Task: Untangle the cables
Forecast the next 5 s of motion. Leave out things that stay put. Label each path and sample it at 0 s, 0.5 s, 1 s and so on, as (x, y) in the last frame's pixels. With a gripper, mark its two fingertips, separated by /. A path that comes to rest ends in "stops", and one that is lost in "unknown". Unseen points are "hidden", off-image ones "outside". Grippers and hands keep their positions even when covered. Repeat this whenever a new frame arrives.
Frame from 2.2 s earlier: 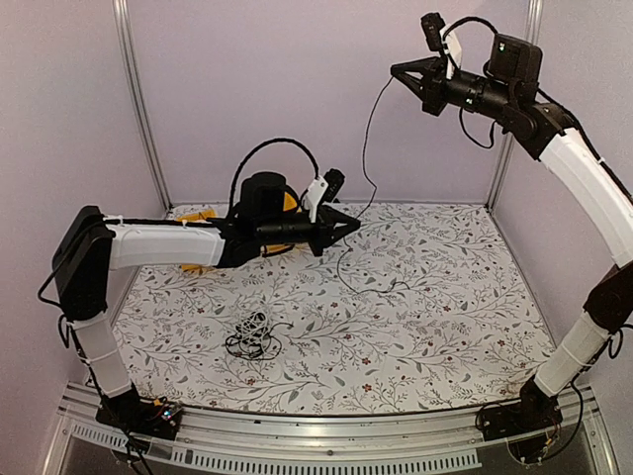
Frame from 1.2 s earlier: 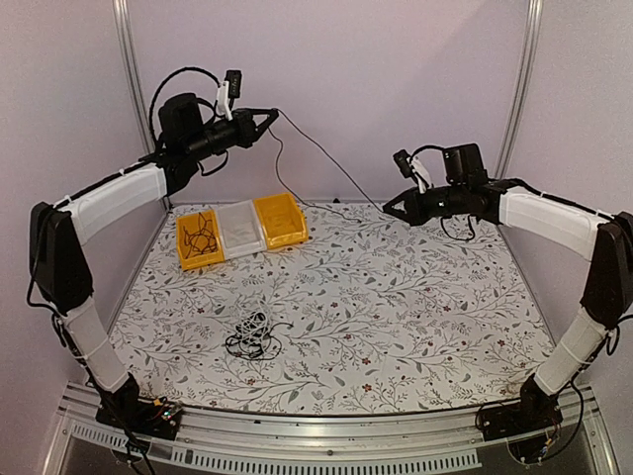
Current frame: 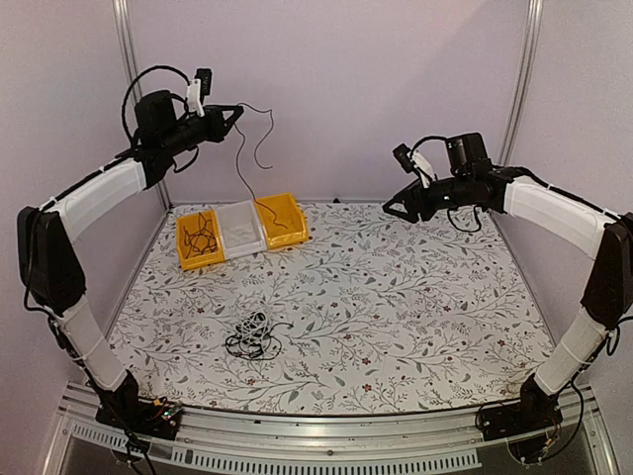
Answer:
thin black cable: (255, 161) (239, 152) (233, 170) (223, 165) (217, 167) (225, 202) (233, 216) (234, 220) (237, 223) (241, 237) (239, 226)
robot's left gripper: (240, 110)/(240, 110) (218, 108)/(218, 108) (213, 124)/(213, 124) (208, 112)/(208, 112) (202, 118)/(202, 118) (214, 158)/(214, 158) (232, 183)/(232, 183) (237, 196)/(237, 196) (238, 213)/(238, 213) (229, 228)/(229, 228) (225, 203)/(225, 203)
robot's right gripper: (384, 209)/(395, 200) (385, 214)/(396, 205) (386, 223)/(398, 214) (386, 223)/(398, 214) (386, 224)/(398, 214) (387, 233)/(399, 223) (389, 240)/(401, 230) (392, 244)/(403, 234) (392, 244)/(403, 233) (393, 250)/(404, 239) (394, 252)/(406, 241)

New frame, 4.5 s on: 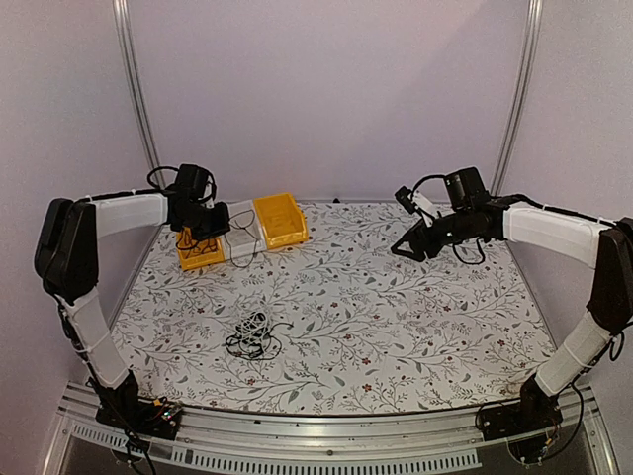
thin black cable: (241, 237) (238, 225) (239, 224) (242, 234) (242, 235) (240, 229) stops
robot's left gripper: (228, 229)/(228, 229) (224, 203)/(224, 203) (231, 221)/(231, 221) (233, 225)/(233, 225) (231, 226)/(231, 226) (232, 220)/(232, 220) (232, 212)/(232, 212) (234, 225)/(234, 225) (221, 222)/(239, 220) (203, 189)/(220, 185) (223, 214)/(236, 212)

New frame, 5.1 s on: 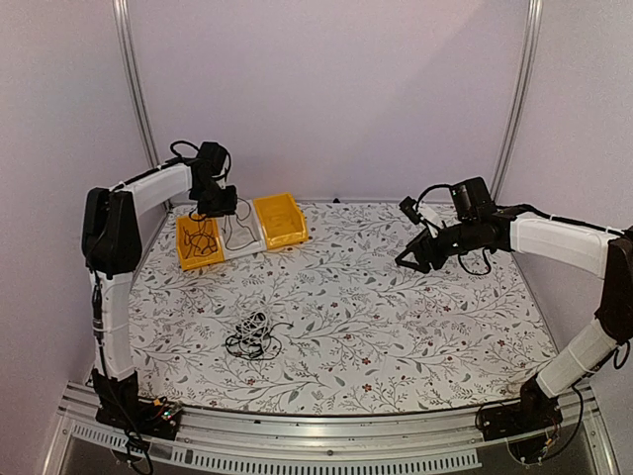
thin black cable: (256, 339) (256, 339) (256, 339) (256, 339) (256, 339) (256, 339) (256, 339) (272, 321) (294, 293) (299, 275) (301, 258)
flat black cable: (250, 337) (250, 337) (250, 337) (250, 337) (250, 337) (250, 337) (250, 337) (261, 332) (277, 324) (286, 312) (295, 300)
white cable: (253, 330) (253, 330) (253, 330) (253, 330) (253, 330) (253, 330) (253, 330) (259, 326) (267, 321) (277, 312) (287, 303)
robot's left gripper: (223, 214)/(232, 213) (233, 218)/(233, 218) (239, 229)/(239, 229) (224, 209)/(233, 207) (239, 225)/(248, 225) (249, 292)/(258, 293) (272, 347)/(284, 352) (276, 350)/(288, 354) (307, 286)/(307, 286) (295, 208)/(295, 208) (306, 208)/(306, 208)
robot's right gripper: (397, 261)/(408, 249) (397, 264)/(409, 251) (397, 266)/(408, 254) (394, 266)/(405, 254) (391, 260)/(402, 248) (386, 265)/(395, 252) (389, 277)/(397, 264) (392, 280)/(400, 266) (390, 270)/(397, 258) (351, 178)/(354, 158) (327, 191)/(329, 172)

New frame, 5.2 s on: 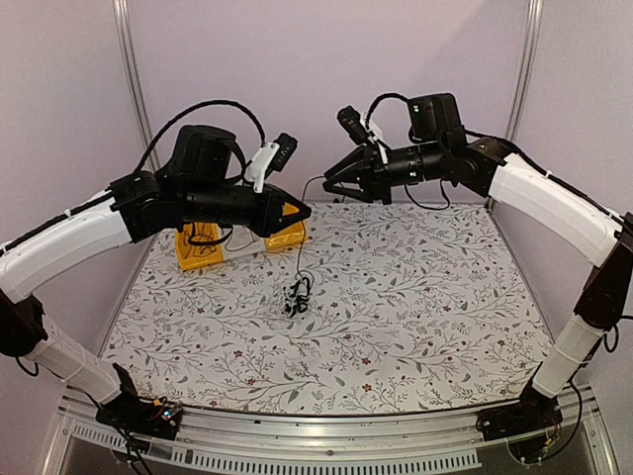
thin black cable: (302, 252) (321, 220) (339, 188) (368, 156) (355, 182) (332, 218) (334, 216) (336, 213) (291, 182) (243, 175) (242, 179)
flat black cable: (298, 296) (296, 303) (294, 309) (295, 314) stops
white cable: (291, 300) (287, 306) (283, 312) (275, 320) stops
robot's left gripper: (310, 213)/(310, 213) (325, 253)/(329, 256) (303, 302)/(305, 303) (276, 326)/(280, 328) (279, 227)/(292, 233) (308, 163)/(326, 170) (347, 175)/(357, 182) (348, 172)/(348, 172) (288, 111)/(288, 111) (246, 97)/(246, 97) (236, 110)/(236, 110)
robot's right gripper: (324, 188)/(326, 178) (330, 129)/(330, 128) (376, 5)/(376, 4) outside (365, 87)/(366, 86) (359, 115)/(359, 115) (357, 118)/(358, 117) (356, 122)/(361, 113) (374, 211)/(388, 186) (382, 238)/(396, 212) (389, 238)/(403, 212)

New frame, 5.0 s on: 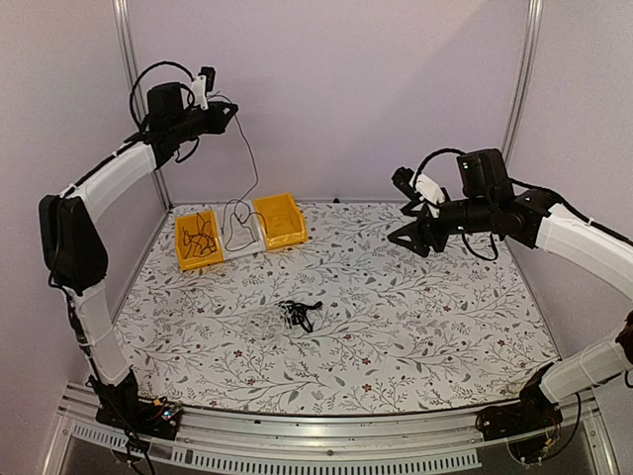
thin black cable: (242, 179) (228, 147) (231, 172) (236, 203) (236, 222) (236, 227) stops
robot's left gripper: (235, 108)/(235, 108) (226, 72)/(226, 72) (227, 104)/(227, 104) (234, 155)/(234, 155) (232, 200)/(232, 200) (242, 219)/(242, 219) (237, 227)/(244, 225) (217, 211)/(235, 209) (198, 196)/(214, 193) (194, 210)/(209, 205) (212, 198)/(226, 195)
robot's right gripper: (389, 238)/(403, 212) (390, 237)/(404, 212) (390, 238)/(404, 212) (394, 243)/(408, 218) (398, 249)/(411, 223) (398, 251)/(411, 226) (398, 255)/(411, 230) (394, 256)/(406, 230) (369, 260)/(373, 246) (343, 278)/(347, 268) (354, 290)/(358, 279)

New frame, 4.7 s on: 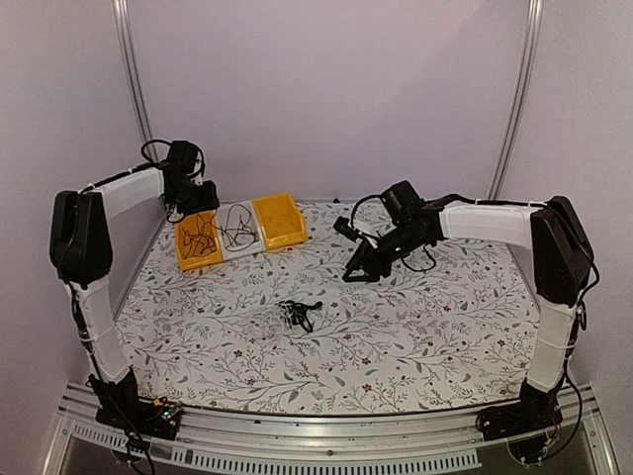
flat black cable: (299, 314) (299, 314) (299, 314) (299, 314) (299, 314) (298, 313) (297, 299) (292, 251) (294, 195) (308, 175) (306, 184)
white cable: (270, 322) (270, 322) (270, 322) (270, 322) (270, 322) (270, 322) (270, 320) (270, 311) (269, 294) stops
robot's left gripper: (202, 209)/(218, 205) (217, 199)/(225, 198) (235, 198)/(235, 198) (236, 214)/(241, 213) (222, 186)/(239, 183) (211, 195)/(229, 191) (248, 253)/(263, 254) (283, 307)/(292, 309) (283, 307)/(291, 309) (261, 266)/(276, 269) (260, 236)/(277, 252)
robot's right gripper: (345, 280)/(348, 270) (355, 289)/(360, 278) (356, 288)/(361, 278) (355, 289)/(360, 278) (338, 294)/(340, 281) (323, 313)/(321, 296) (307, 293)/(307, 292) (293, 201)/(293, 199) (298, 108)/(298, 107) (322, 107)/(322, 106) (319, 122)/(319, 121)

